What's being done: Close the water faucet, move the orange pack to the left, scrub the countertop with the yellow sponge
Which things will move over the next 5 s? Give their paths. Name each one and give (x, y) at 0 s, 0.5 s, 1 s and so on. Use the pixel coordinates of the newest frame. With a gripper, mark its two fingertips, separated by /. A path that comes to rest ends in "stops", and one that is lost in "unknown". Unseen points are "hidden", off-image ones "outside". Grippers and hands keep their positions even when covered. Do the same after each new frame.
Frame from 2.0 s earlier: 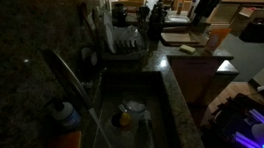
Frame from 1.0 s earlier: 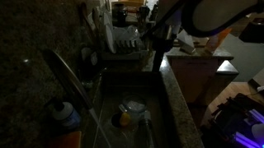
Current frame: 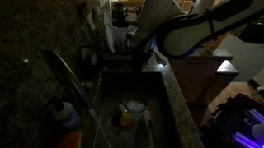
metal faucet handle: (93, 78) (93, 78) (93, 78) (93, 78) (93, 78) (93, 78) (91, 77) (89, 77) (87, 76) stops
gripper: (134, 70)/(132, 82) (111, 77)/(108, 89) (102, 76)/(98, 87) (92, 75)/(86, 86) (86, 71)/(79, 81) (83, 71)/(76, 82) (80, 74)/(76, 82) (76, 78)/(75, 80) (78, 78)/(78, 79) (80, 79)/(79, 80) (80, 79)/(80, 80)

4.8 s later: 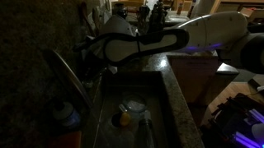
gripper: (80, 79)/(80, 80) (80, 79)/(80, 80) (79, 79)/(79, 81) (80, 80)/(79, 82) (83, 91)/(81, 99) (94, 66)/(89, 81) (116, 57)/(108, 70) (125, 50)/(116, 62) (160, 32)/(147, 43) (168, 32)/(154, 43) (196, 14)/(178, 21)

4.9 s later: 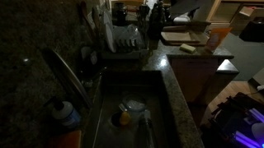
gripper: (191, 17)/(174, 24) (225, 3)/(204, 7) outside/(212, 1) outside (259, 1)/outside (238, 10)/(224, 9) (235, 13)/(221, 12) (229, 23)/(218, 20) (227, 33)/(217, 31) (226, 34)/(217, 32) (223, 34)/(219, 34)

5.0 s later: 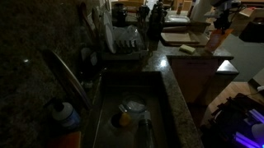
orange pack: (217, 40) (217, 37) (214, 32) (199, 21) (190, 24) (201, 42) (202, 46) stops
gripper: (223, 34)/(219, 34) (222, 34)/(221, 34) (220, 24)/(219, 24) (203, 6)/(202, 6) (193, 12)/(192, 12) (188, 15)/(187, 15) (187, 15)/(183, 16) (209, 19)/(198, 21) (214, 29)/(201, 30) (209, 36)/(197, 37) (208, 34)/(195, 37)

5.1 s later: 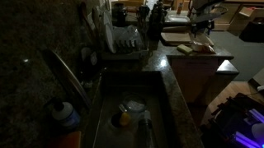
orange pack: (203, 47) (202, 47) (202, 47) (202, 47) (202, 47) (202, 48) (203, 48) (202, 45) (192, 33) (176, 26) (167, 39)
gripper: (208, 35)/(196, 38) (207, 39)/(196, 42) (200, 39)/(189, 40) (201, 39)/(189, 41) (201, 41)/(190, 42) (202, 42)/(193, 44) (200, 44)/(196, 44) (198, 43)/(198, 43) (196, 22)/(196, 22) (179, 19)/(179, 19) (170, 35)/(170, 35)

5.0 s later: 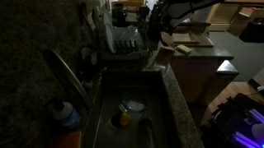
orange pack: (167, 39) (164, 41) (162, 43) (160, 45) (160, 48) stops
gripper: (170, 35)/(170, 35) (172, 42)/(172, 42) (162, 38)/(162, 38) (165, 39)/(162, 42) (172, 35)/(164, 41) (197, 31)/(187, 37) (210, 34)/(202, 37) (207, 37)/(201, 40) (198, 41)/(196, 44) (196, 42)/(195, 45) (186, 46)/(183, 50)

